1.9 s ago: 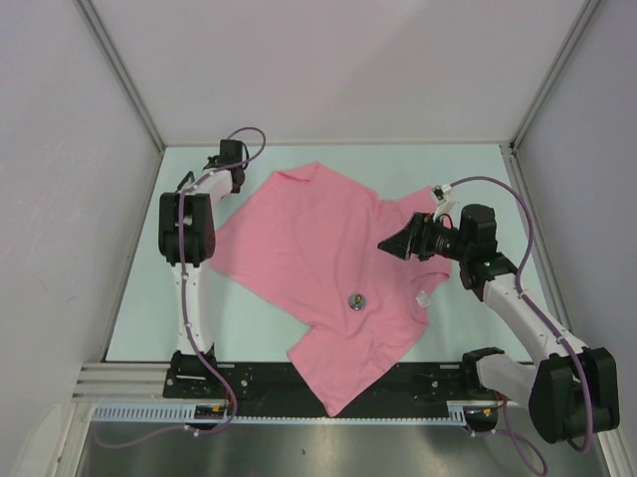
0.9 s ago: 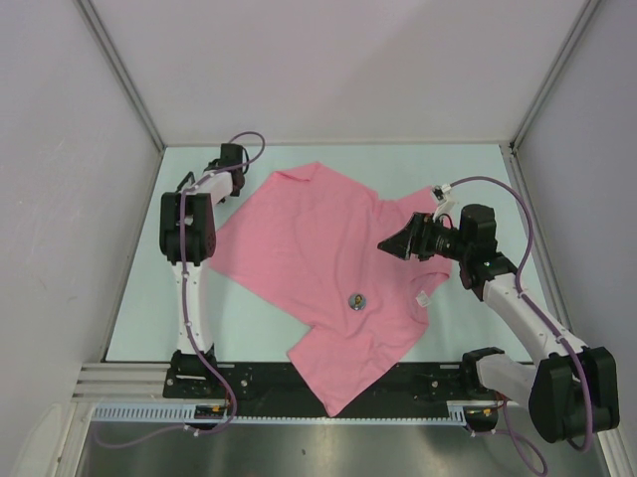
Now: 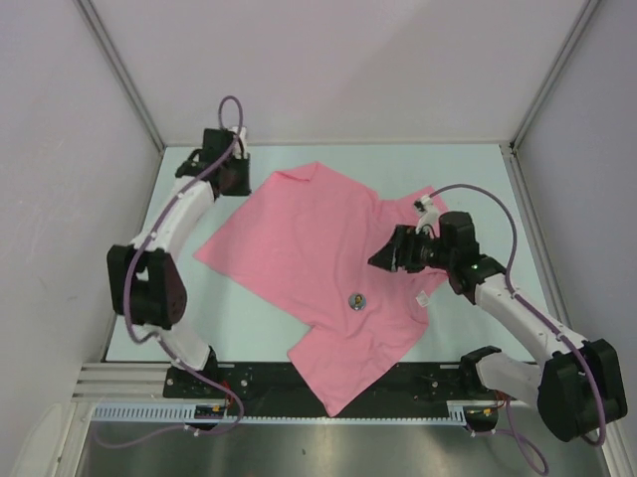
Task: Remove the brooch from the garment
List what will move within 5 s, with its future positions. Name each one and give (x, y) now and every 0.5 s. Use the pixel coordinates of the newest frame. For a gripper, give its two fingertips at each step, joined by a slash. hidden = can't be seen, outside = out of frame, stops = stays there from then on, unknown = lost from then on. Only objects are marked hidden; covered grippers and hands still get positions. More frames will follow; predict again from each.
robot's left gripper: (243, 191)/(250, 191) (350, 298)/(350, 298) (358, 301)/(358, 301) (355, 304)/(355, 304) (353, 301)/(354, 301) (349, 299)/(357, 303) (350, 299)/(358, 305) (351, 301)/(352, 302) (351, 301)/(351, 301) (346, 300)/(349, 301) (342, 297)/(353, 303)
robot's right gripper: (370, 260)/(386, 260) (368, 292)/(378, 293) (367, 294)/(371, 294) (362, 298)/(367, 299) (359, 298)/(362, 298) (356, 297)/(360, 298) (353, 295)/(358, 297) (352, 294)/(356, 296) (353, 290)/(361, 294) (349, 294)/(355, 297) (348, 293)/(352, 296)

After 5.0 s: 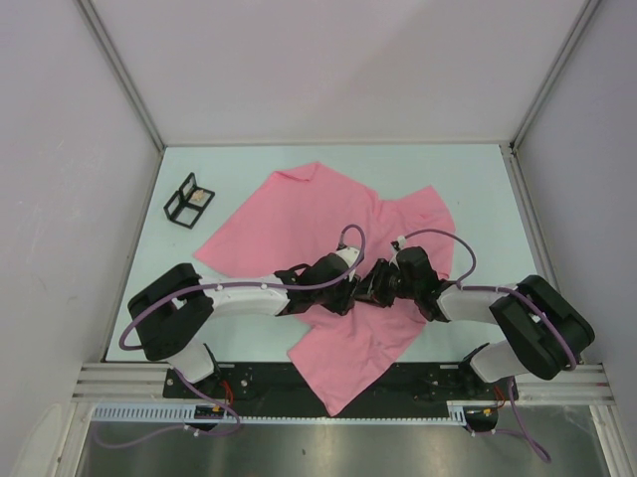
robot's left gripper: (342, 297)/(352, 303) (344, 298)/(355, 305) (345, 297)/(346, 298) (347, 294)/(347, 294) (347, 290)/(354, 294) (347, 286)/(357, 291) (358, 288)/(364, 292) (358, 288)/(360, 289) (353, 291)/(356, 292) stops
robot's right gripper: (348, 293)/(353, 296) (347, 292)/(351, 296) (348, 288)/(352, 292) (353, 292)/(362, 295) (352, 293)/(361, 296) (356, 289)/(365, 293) (364, 288)/(374, 292) (365, 297)/(374, 300) (362, 298)/(370, 301) (361, 295)/(364, 296) (357, 289)/(357, 289)

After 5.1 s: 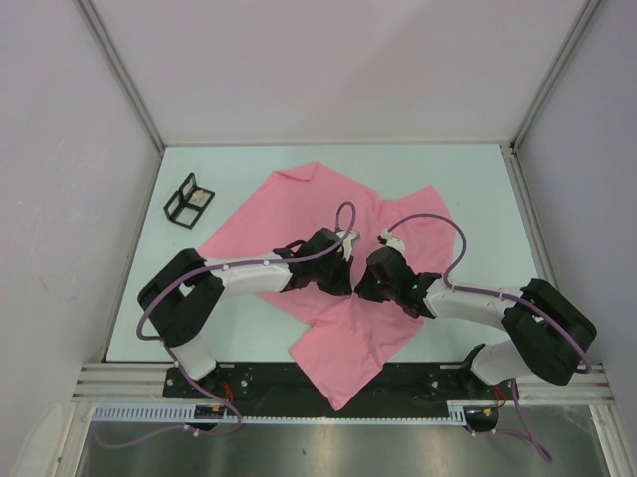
robot's left gripper: (351, 292)/(351, 292) (351, 291)/(351, 291) (351, 293)/(351, 293) (351, 295)/(351, 295) (351, 296)/(351, 296) (352, 291)/(352, 291) (352, 290)/(352, 290) (350, 293)/(350, 293) (352, 300)/(352, 300) (347, 305)/(347, 305) (337, 302)/(347, 308)
robot's right gripper: (357, 289)/(357, 289) (357, 291)/(357, 291) (356, 292)/(356, 292) (354, 293)/(354, 293) (353, 292)/(353, 292) (353, 290)/(353, 290) (354, 289)/(354, 289) (349, 291)/(349, 291) (355, 291)/(355, 291) (365, 280)/(370, 280) (373, 287)/(386, 292)

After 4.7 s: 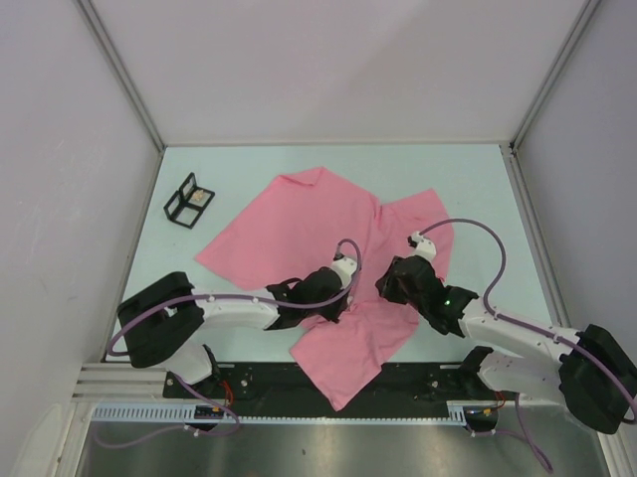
round brooch: (349, 302) (349, 303) (348, 303) (347, 304) (347, 304) (350, 303) (347, 297) (329, 280) (324, 261) (325, 255) (319, 259)
robot's left gripper: (345, 304)/(346, 305) (328, 285)/(335, 287) (316, 291)/(325, 290) (310, 302)/(318, 300) (308, 298)/(317, 297) (302, 294)/(310, 292) (297, 295)/(306, 292) (295, 274)/(305, 270) (289, 247)/(296, 240) (294, 265)/(301, 246) (313, 265)/(317, 254)
robot's right gripper: (377, 283)/(383, 285) (360, 296)/(376, 303) (339, 295)/(352, 298) (340, 297)/(348, 299) (347, 302)/(351, 303) (351, 302)/(351, 302) (355, 301)/(355, 301) (332, 291)/(332, 291) (328, 254)/(328, 254) (331, 261)/(331, 261) (325, 259)/(325, 259)

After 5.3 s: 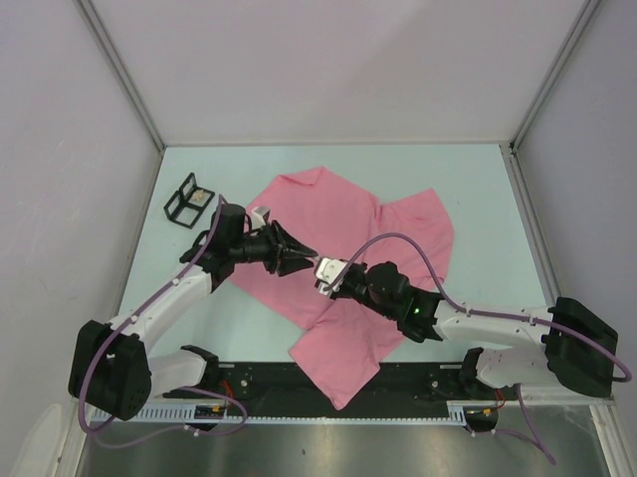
round brooch: (317, 259) (316, 255) (317, 241) (317, 240) (316, 244) (321, 247) (320, 257) stops
robot's left gripper: (313, 262)/(316, 254) (315, 258)/(315, 258) (315, 245)/(315, 245) (313, 244)/(313, 244) (313, 248)/(313, 248) (301, 250)/(302, 249) (313, 247)/(314, 249) (314, 254)/(314, 254) stops
robot's right gripper: (323, 262)/(323, 262) (325, 280)/(337, 263) (331, 254)/(346, 252) (326, 244)/(333, 245) (322, 241)/(322, 241) (328, 244)/(328, 244) (326, 254)/(326, 254) (325, 254)/(325, 254) (320, 256)/(325, 254) (319, 255)/(321, 254) (318, 256)/(319, 256)

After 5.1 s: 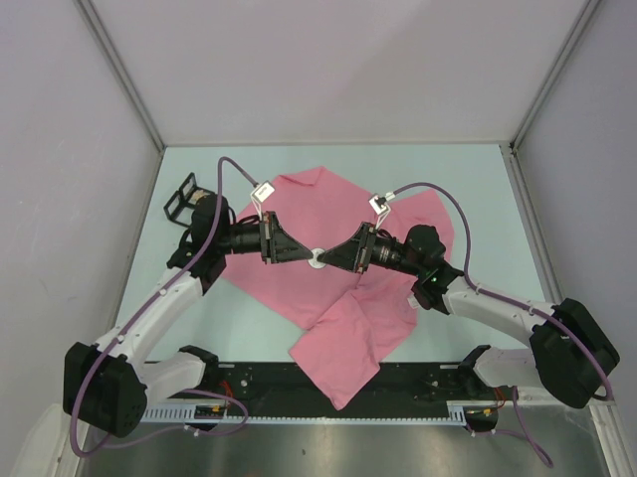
robot's left gripper: (313, 254)/(313, 254) (312, 254)/(312, 254) (311, 253)/(311, 253) (310, 252)/(310, 252) (305, 243)/(305, 243) (260, 216)/(260, 216) (210, 199)/(210, 199) (194, 200)/(194, 200) (184, 206)/(184, 206) (186, 208)/(186, 208) (186, 210)/(187, 211)
robot's right gripper: (318, 256)/(319, 256) (317, 256)/(317, 256) (315, 255)/(315, 255) (313, 254)/(313, 254) (312, 256)/(322, 253) (356, 246)/(370, 245) (362, 257)/(375, 255) stops

